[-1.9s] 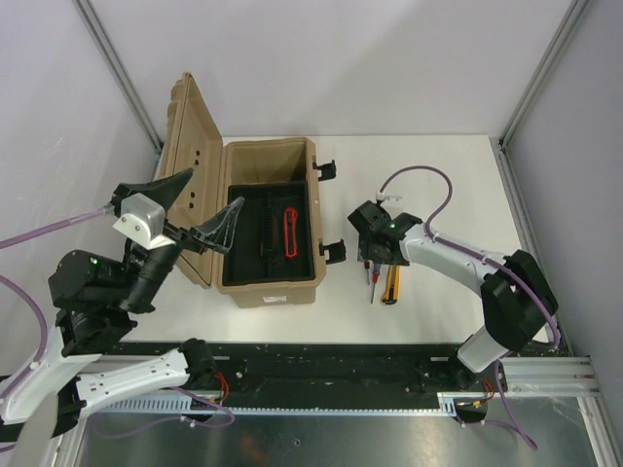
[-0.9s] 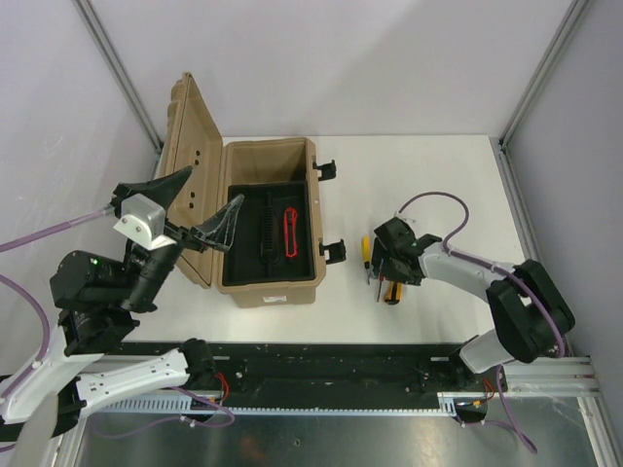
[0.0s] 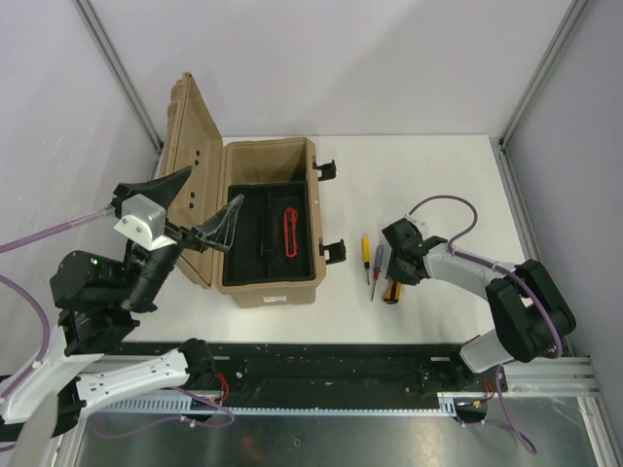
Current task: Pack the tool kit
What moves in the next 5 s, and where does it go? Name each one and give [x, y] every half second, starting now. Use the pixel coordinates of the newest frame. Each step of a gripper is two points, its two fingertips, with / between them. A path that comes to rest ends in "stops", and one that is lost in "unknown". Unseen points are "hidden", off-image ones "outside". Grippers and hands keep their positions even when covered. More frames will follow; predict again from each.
yellow utility knife: [392, 279] [392, 252] [322, 211] [291, 232] [293, 240] stops
blue and red screwdriver: [376, 271] [376, 271] [376, 271] [376, 271] [376, 271] [376, 271] [376, 271] [376, 270] [368, 255] [326, 188] [260, 226]
robot's left gripper: [195, 166]/[242, 192] [194, 166]/[242, 192] [187, 166]/[236, 192] [171, 168]/[220, 193] [170, 168]/[219, 193] [169, 168]/[219, 193] [169, 168]/[219, 193] [169, 168]/[218, 193] [169, 168]/[218, 193] [166, 166]/[215, 191] [152, 168]/[202, 192]
robot's right gripper: [392, 278]/[401, 280] [390, 251]/[400, 253] [320, 207]/[329, 208] [286, 226]/[296, 225] [281, 236]/[303, 232] [339, 210]/[359, 212] [372, 249]/[382, 251] [376, 262]/[384, 263] [381, 249]/[386, 250] [326, 173]/[332, 173] [251, 211]/[256, 211]

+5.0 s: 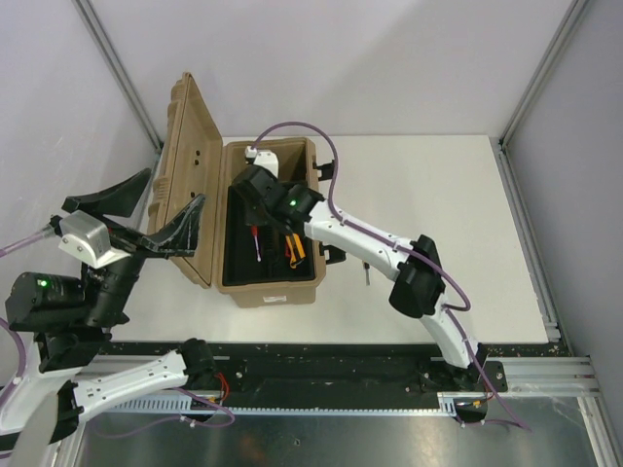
blue and red screwdriver: [254, 231] [249, 239] stops
yellow screwdriver: [366, 258] [366, 258] [366, 258] [366, 258] [367, 254] [369, 246] [370, 238] [311, 208] [262, 214] [254, 236] [256, 238]
robot's left gripper: [152, 168]/[202, 192] [151, 168]/[202, 191] [151, 168]/[201, 191] [148, 168]/[199, 191] [147, 168]/[198, 191] [143, 168]/[194, 190] [143, 168]/[194, 189] [142, 167]/[194, 186] [137, 167]/[190, 181] [130, 168]/[184, 181] [136, 150]/[192, 152]
robot's right gripper: [251, 212]/[256, 212] [246, 221]/[253, 221] [242, 218]/[258, 216] [320, 182]/[342, 185] [348, 234]/[368, 236] [360, 251]/[373, 252] [371, 243]/[373, 243] [326, 176]/[329, 177] [246, 208]/[249, 207] [241, 226]/[255, 223] [240, 216]/[258, 212]

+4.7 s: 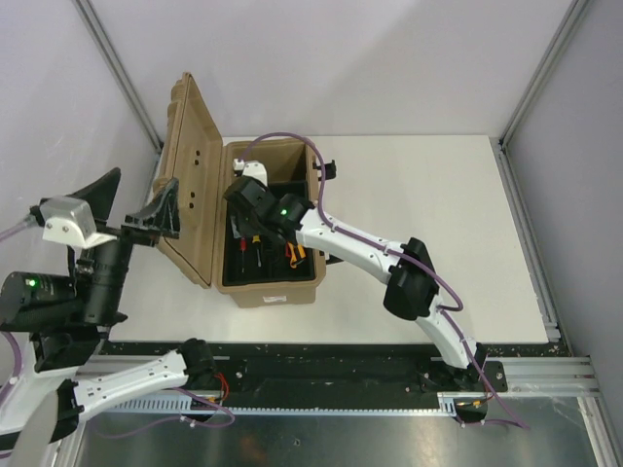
tan toolbox with hinged lid: [243, 206] [243, 206] [243, 206] [243, 206] [244, 206] [252, 207] [260, 208] [262, 209] [267, 215] stops
robot's left gripper: [121, 167]/[175, 176] [141, 138]/[197, 134] [129, 109]/[178, 99] [115, 149]/[144, 125] [147, 162]/[169, 141] [181, 154]/[202, 141] [207, 167]/[226, 156] [213, 168]/[231, 158] [225, 164]/[244, 159] [218, 182]/[242, 175] [214, 219]/[242, 214]
robot's right gripper: [238, 226]/[255, 222] [264, 181]/[283, 180] [317, 172]/[335, 173] [341, 171]/[358, 174] [342, 190]/[359, 194] [331, 217]/[347, 221] [323, 216]/[339, 221] [322, 214]/[337, 219] [320, 214]/[335, 219] [327, 218]/[343, 224] [349, 231]/[364, 240]

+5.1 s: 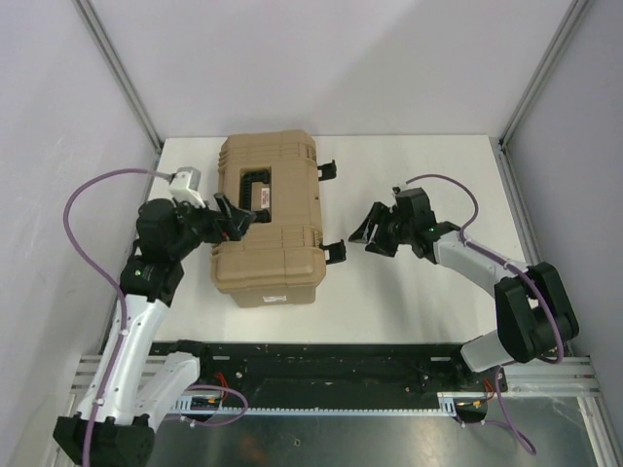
robot's left gripper: [225, 214]/[253, 214] [267, 218]/[291, 225] [270, 222]/[292, 230] [273, 224]/[292, 230] [274, 222]/[290, 224] [275, 220]/[290, 221] [275, 219]/[290, 220] [275, 218]/[291, 220] [275, 218]/[291, 219] [277, 219]/[294, 220] [282, 218]/[298, 219]
robot's right gripper: [350, 239]/[365, 247] [332, 256]/[346, 263] [324, 262]/[338, 268] [332, 249]/[346, 255] [327, 245]/[341, 250] [325, 236]/[336, 252] [321, 230]/[323, 250] [321, 227]/[321, 247] [313, 227]/[319, 241] [310, 248]/[324, 256] [314, 251]/[327, 257]

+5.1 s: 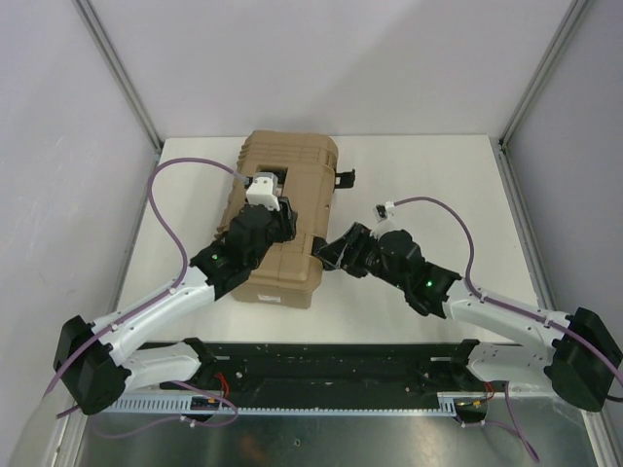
robot's left gripper: [282, 218]/[298, 219] [282, 218]/[298, 219] [282, 217]/[300, 219] [278, 219]/[308, 223] [246, 230]/[283, 233] [228, 231]/[263, 232] [230, 230]/[265, 232] [231, 230]/[265, 230] [231, 230]/[264, 228] [232, 230]/[268, 229] [227, 206]/[263, 203]
robot's right gripper: [315, 252]/[327, 258] [307, 254]/[311, 255] [320, 246]/[336, 251] [347, 265]/[352, 267] [343, 270]/[347, 272] [341, 267]/[345, 268] [339, 272]/[342, 273] [330, 276]/[330, 276] [325, 274]/[325, 274] [352, 237]/[366, 245] [354, 184]/[370, 197]

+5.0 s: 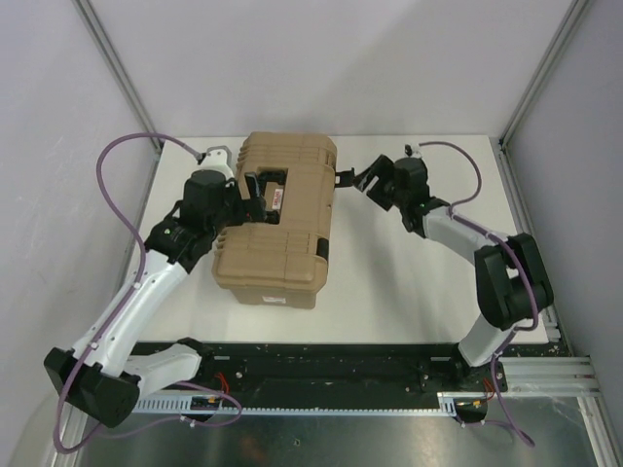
robot's left gripper: [227, 205]/[262, 201] [224, 198]/[258, 193] stops
robot's right gripper: [352, 181]/[368, 192] [348, 171]/[358, 179] [346, 173]/[350, 176] [340, 165]/[346, 167] [331, 157]/[342, 161] [329, 154]/[342, 163] [318, 140]/[335, 153] [319, 141]/[339, 155] [340, 146]/[358, 163] [336, 146]/[348, 164] [347, 146]/[359, 163]

